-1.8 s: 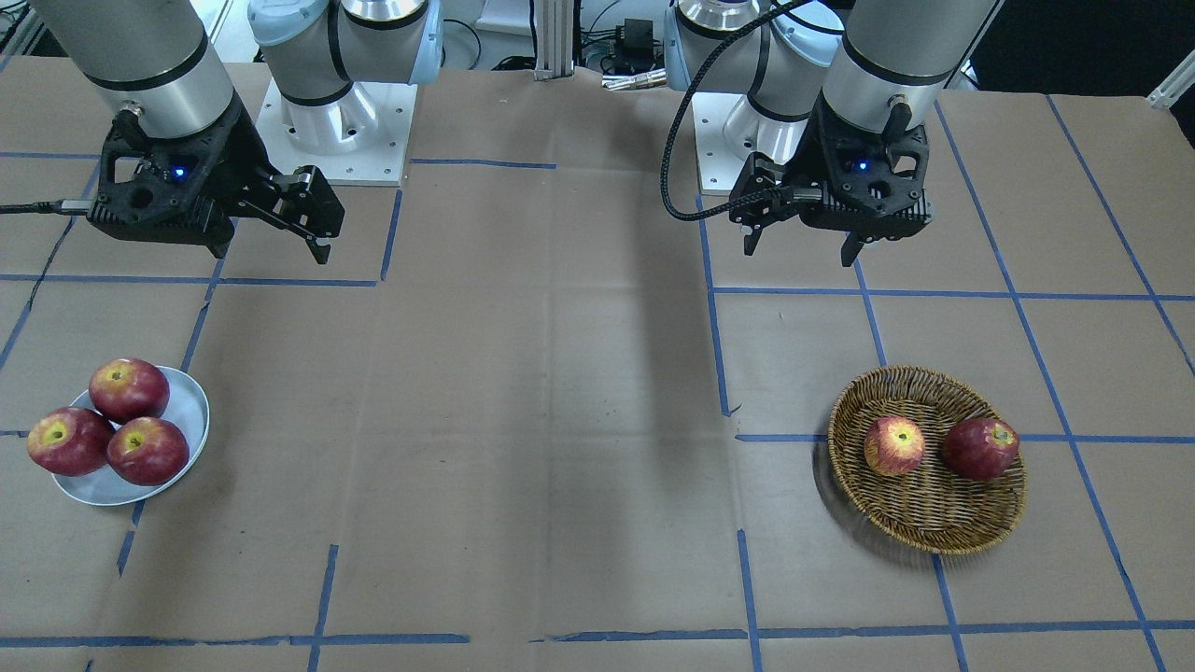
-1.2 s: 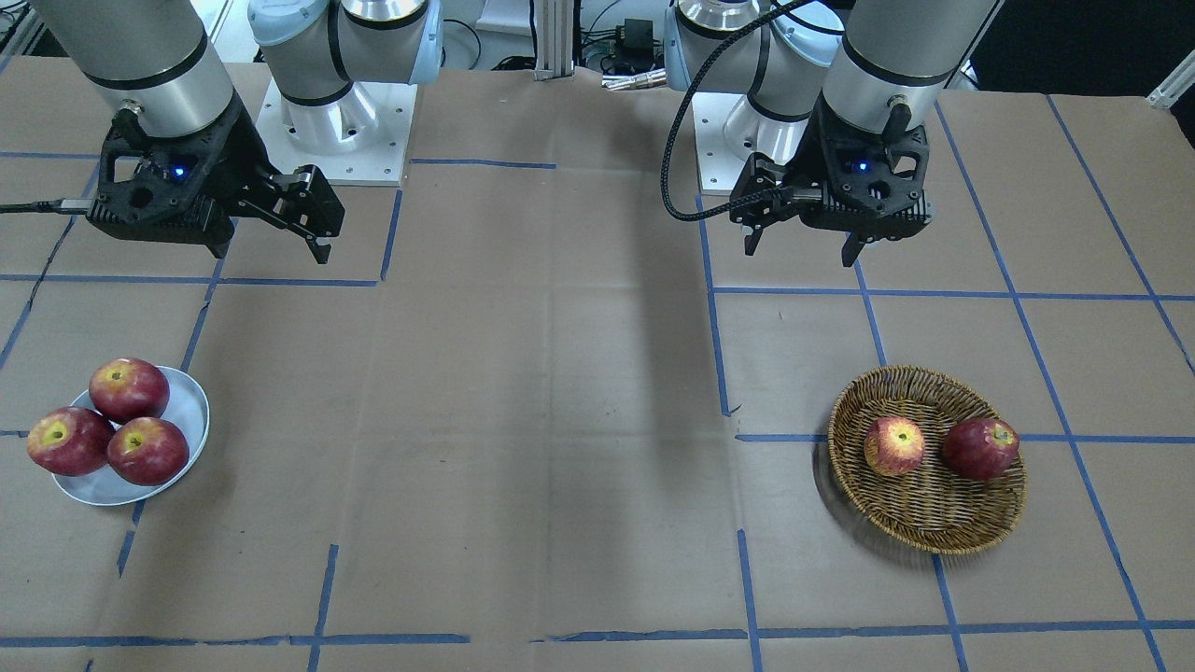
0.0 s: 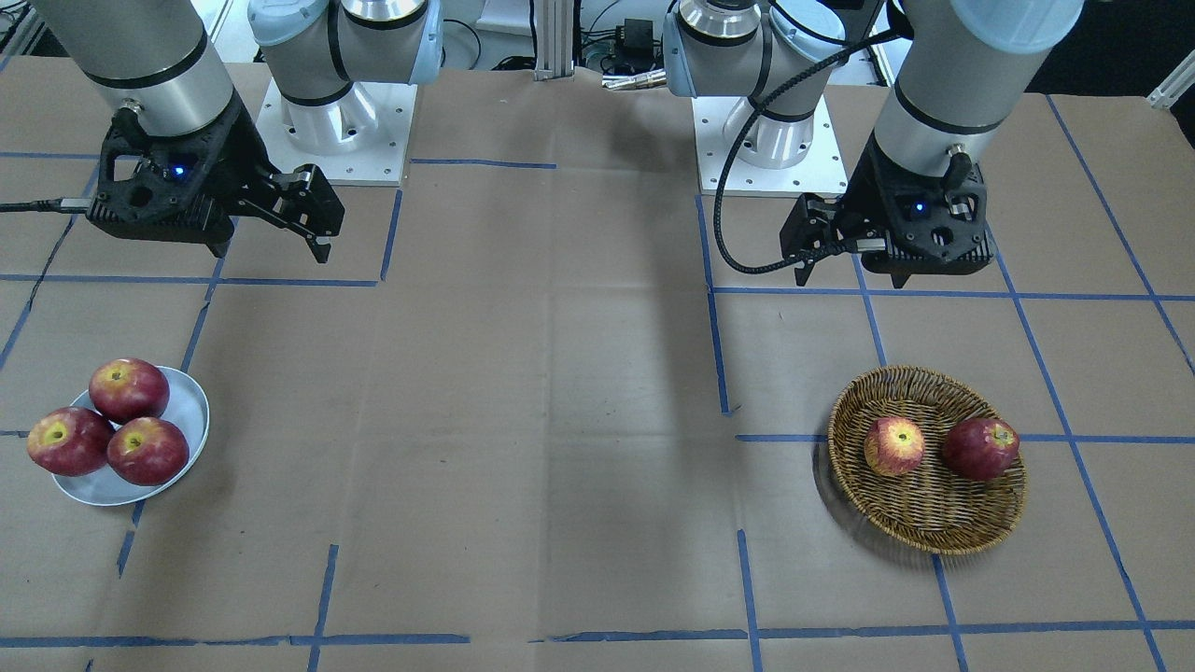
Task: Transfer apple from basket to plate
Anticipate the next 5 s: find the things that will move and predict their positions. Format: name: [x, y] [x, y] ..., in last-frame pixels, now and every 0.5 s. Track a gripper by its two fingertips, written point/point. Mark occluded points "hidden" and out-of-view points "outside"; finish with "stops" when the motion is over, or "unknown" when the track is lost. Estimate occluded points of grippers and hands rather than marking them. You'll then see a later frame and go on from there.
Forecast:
red-yellow apple: [894, 446] [894, 446] [894, 446] [894, 446] [895, 446] [897, 446] [900, 446] [780, 423] [661, 400] [616, 414] [572, 429]
robot's left gripper: [895, 287]/[808, 285] [957, 364]/[876, 357] [958, 450]/[887, 436] [941, 474]/[876, 457] [923, 465]/[859, 448] [914, 460]/[864, 447] [919, 457]/[880, 449] [857, 436]/[814, 430] [687, 405]/[645, 401] [605, 413]/[566, 409] [581, 438]/[542, 433]

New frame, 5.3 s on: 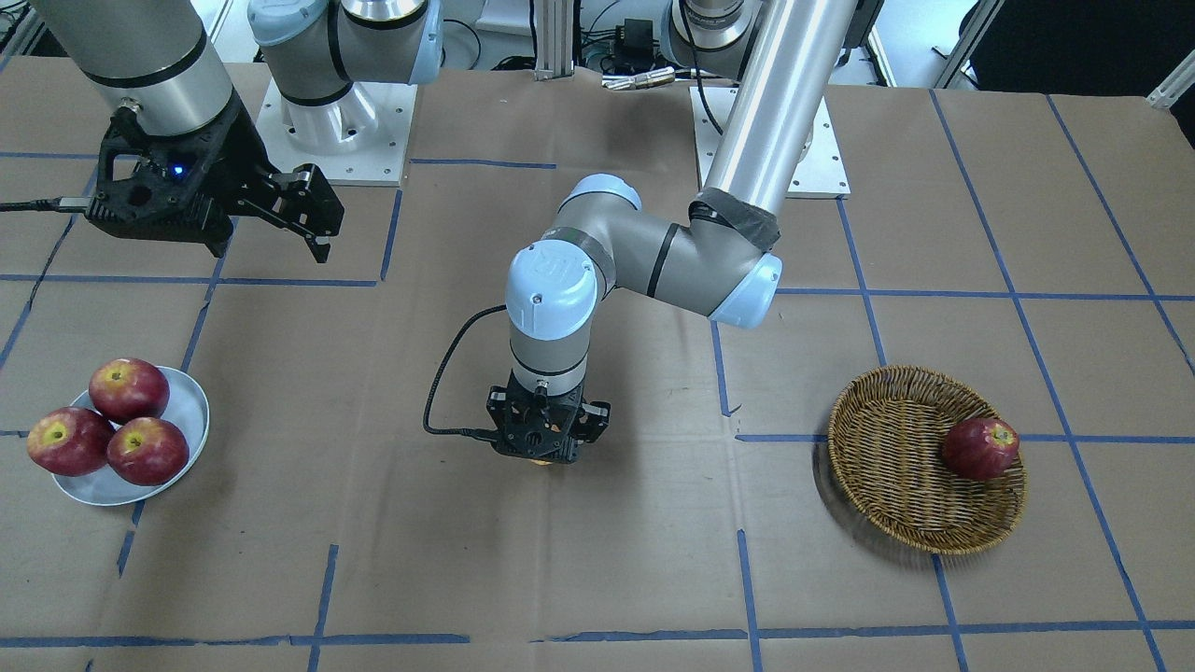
robot's left gripper: [568, 444]/[529, 438] [569, 442]/[523, 434] [577, 435]/[511, 423] [603, 388]/[528, 376] [748, 305]/[661, 293] [828, 260]/[739, 252] [846, 253]/[757, 246] [852, 240]/[762, 233] [847, 223]/[757, 218] [835, 227]/[748, 221] [829, 230]/[744, 223]
robot's right gripper: [321, 254]/[228, 249] [321, 254]/[228, 248] [321, 254]/[229, 248] [321, 254]/[229, 248] [322, 255]/[229, 250] [324, 257]/[231, 251] [408, 293]/[319, 287] [517, 362]/[435, 355] [560, 419]/[486, 412] [563, 437]/[495, 431] [572, 444]/[508, 440]

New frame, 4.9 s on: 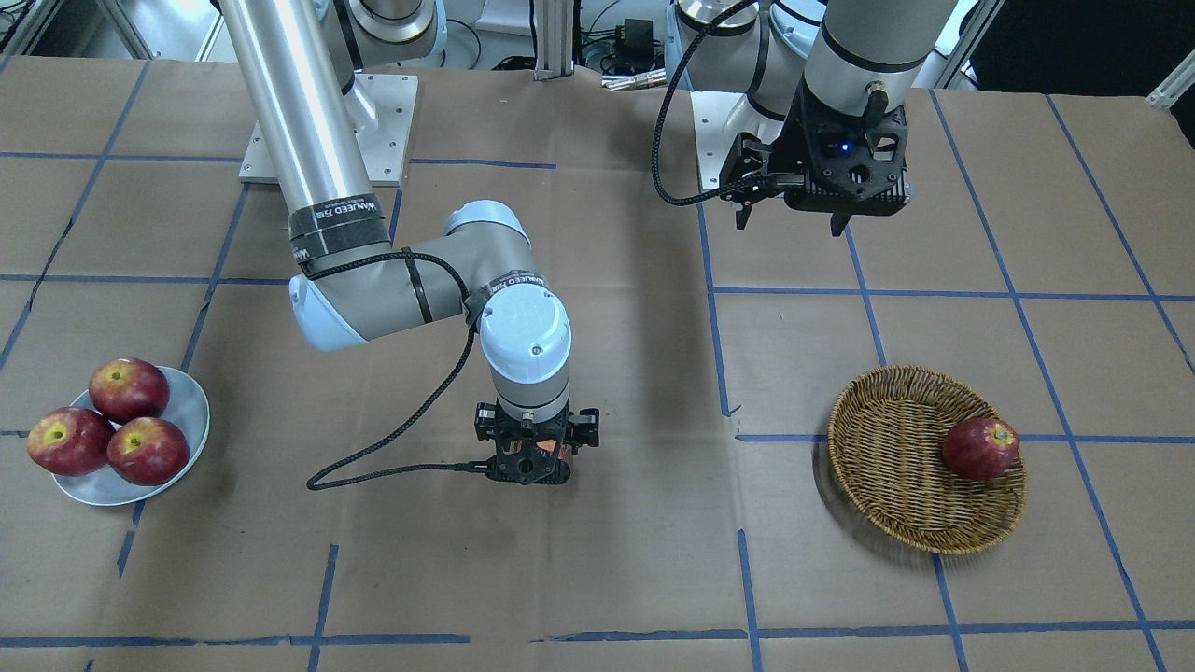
red-yellow apple: [541, 439] [539, 437] [432, 418] [264, 387] [169, 394] [81, 401] [85, 403] stops
robot's right gripper: [572, 444]/[507, 440] [560, 445]/[519, 443] [505, 428]/[460, 423] [306, 394]/[256, 391] [138, 388]/[87, 390] [123, 407]/[75, 412] [120, 405]/[72, 409] [120, 402]/[41, 408] [117, 393]/[25, 401] [240, 319]/[148, 324] [336, 253]/[245, 260]

